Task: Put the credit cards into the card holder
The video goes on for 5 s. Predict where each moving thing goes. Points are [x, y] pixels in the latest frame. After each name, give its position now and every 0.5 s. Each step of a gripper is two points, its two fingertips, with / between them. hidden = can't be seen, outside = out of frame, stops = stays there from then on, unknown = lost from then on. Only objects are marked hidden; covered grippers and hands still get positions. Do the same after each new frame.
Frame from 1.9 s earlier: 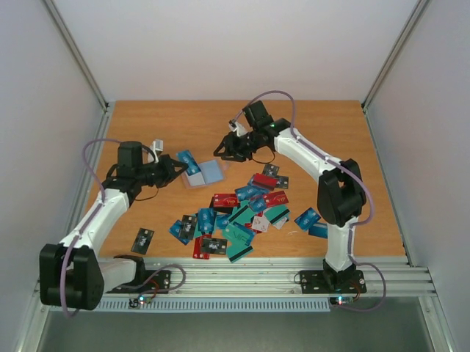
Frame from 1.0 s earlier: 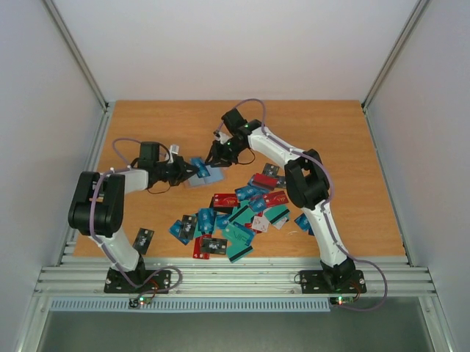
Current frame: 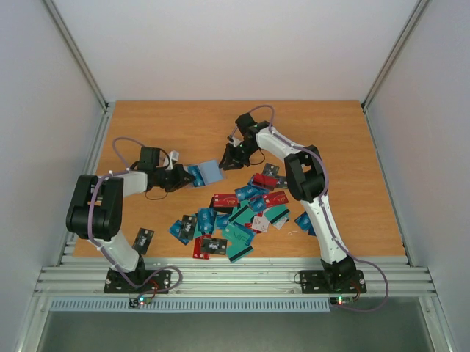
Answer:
blue credit card: [195, 175] [197, 174] [198, 172] [200, 173] [203, 173] [206, 173] [209, 171] [211, 170] stops
robot's left gripper: [195, 178]/[195, 178] [196, 173]/[196, 173] [198, 175]/[198, 175] [201, 176]/[201, 176] [202, 177]/[202, 177] [205, 175]/[205, 175] [208, 174]/[208, 174] [210, 173]/[210, 173] [213, 172]/[213, 172] [212, 177]/[215, 175] [206, 182]/[218, 172]

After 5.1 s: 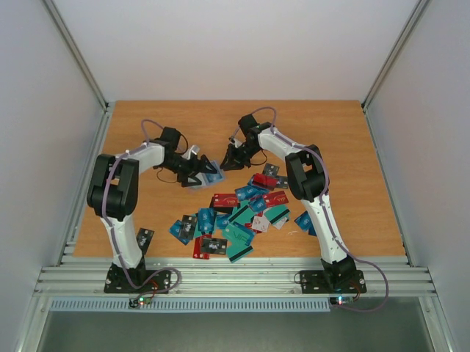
robot's left gripper: [203, 182]/[217, 172] [206, 172]/[207, 172] [207, 177]/[207, 177] stops
robot's right gripper: [221, 169]/[223, 169] [218, 164]/[222, 164] [215, 164]/[219, 165] [216, 172]/[221, 173] [214, 173]/[220, 174] [211, 172]/[216, 173] [204, 173]/[209, 174] [216, 171]/[221, 171] [218, 177]/[223, 177] stops

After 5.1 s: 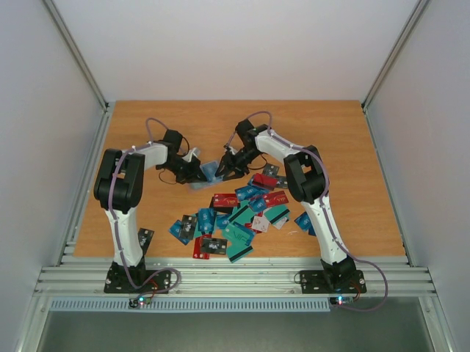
robot's left gripper: [207, 181]/[207, 181] [207, 181]/[207, 181] [207, 181]/[207, 181] [207, 180]/[207, 180] [198, 181]/[202, 180] [188, 180]/[192, 178] [176, 186]/[182, 184] [168, 187]/[183, 182] [178, 179]/[195, 174] [211, 191]/[222, 191] [238, 192]/[248, 194]
robot's right gripper: [216, 178]/[221, 178] [215, 177]/[220, 177] [212, 173]/[217, 174] [210, 171]/[214, 172] [205, 170]/[210, 172] [198, 173]/[203, 173] [190, 179]/[195, 179] [182, 177]/[188, 177] [200, 174]/[206, 172] [257, 189]/[265, 189] [272, 201]/[280, 202]

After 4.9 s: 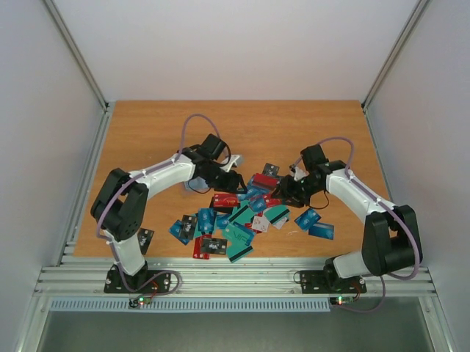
teal card with black stripe: [239, 251] [239, 251] [239, 251] [239, 250] [239, 248] [241, 242] [241, 241] [242, 241] [243, 241] [243, 241] [243, 235]
red credit card: [202, 246] [202, 246] [202, 246] [203, 247] [204, 249] [210, 252] stops
black VIP card: [214, 246] [214, 246] [214, 246] [214, 246] [216, 246] [221, 249] [220, 249] [221, 249] [221, 249] stops
robot's left gripper: [238, 191]/[247, 193] [234, 214]/[241, 217] [225, 234]/[233, 236] [224, 239]/[231, 241] [225, 246]/[231, 247] [229, 246]/[235, 247] [226, 241]/[233, 242] [230, 243]/[235, 244] stops
robot's right gripper: [272, 199]/[280, 200] [266, 217]/[274, 218] [252, 240]/[262, 240] [235, 253]/[246, 254] [237, 257]/[249, 258] [236, 257]/[247, 258] [230, 256]/[240, 258] [235, 258]/[239, 259] [240, 257]/[242, 258] [240, 258]/[242, 258] [239, 251]/[239, 251]

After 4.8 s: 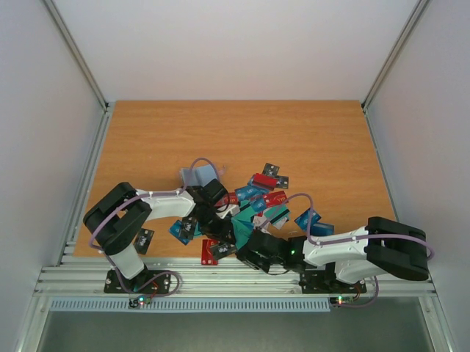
teal card with black stripe: [243, 238] [243, 231] [248, 226] [249, 216] [246, 193] [236, 180] [233, 172] [230, 165] [228, 162] [223, 159] [210, 156]
robot's left gripper: [230, 243]/[235, 244] [230, 241]/[235, 242] [232, 227]/[238, 229] [223, 208]/[233, 211] [215, 191]/[224, 191] [223, 173]/[226, 173] [226, 166]/[226, 165] [226, 162]/[226, 161] [226, 159]/[226, 159] [222, 157]/[222, 157] [206, 156]/[206, 156]
robot's right gripper: [239, 257]/[240, 257] [239, 247]/[239, 247] [248, 241]/[248, 241] [249, 233]/[249, 233] [246, 211]/[246, 211] [239, 199]/[239, 199] [234, 188]/[234, 188] [235, 186]/[235, 186] [235, 181]/[239, 177] [247, 150]/[254, 148] [245, 123]/[253, 123]

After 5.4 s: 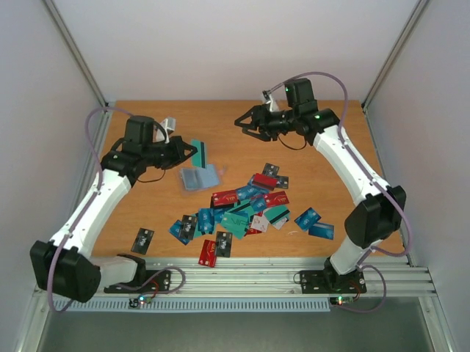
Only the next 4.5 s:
teal card with black stripe: [198, 153] [195, 160] [194, 168] [192, 175] [192, 178] stops
robot's left gripper: [196, 150]/[196, 150] [195, 156]/[195, 156] [193, 162]/[193, 162] [192, 171]/[192, 171] [191, 174]/[191, 174] [191, 177]/[191, 177] [192, 178]/[192, 178] stops
robot's right gripper: [235, 127]/[242, 128] [212, 143]/[218, 144] [198, 162]/[203, 162] [203, 166]/[207, 166] [207, 171]/[211, 172] [211, 174]/[215, 175] [211, 175]/[215, 176] [213, 175]/[217, 175] stops

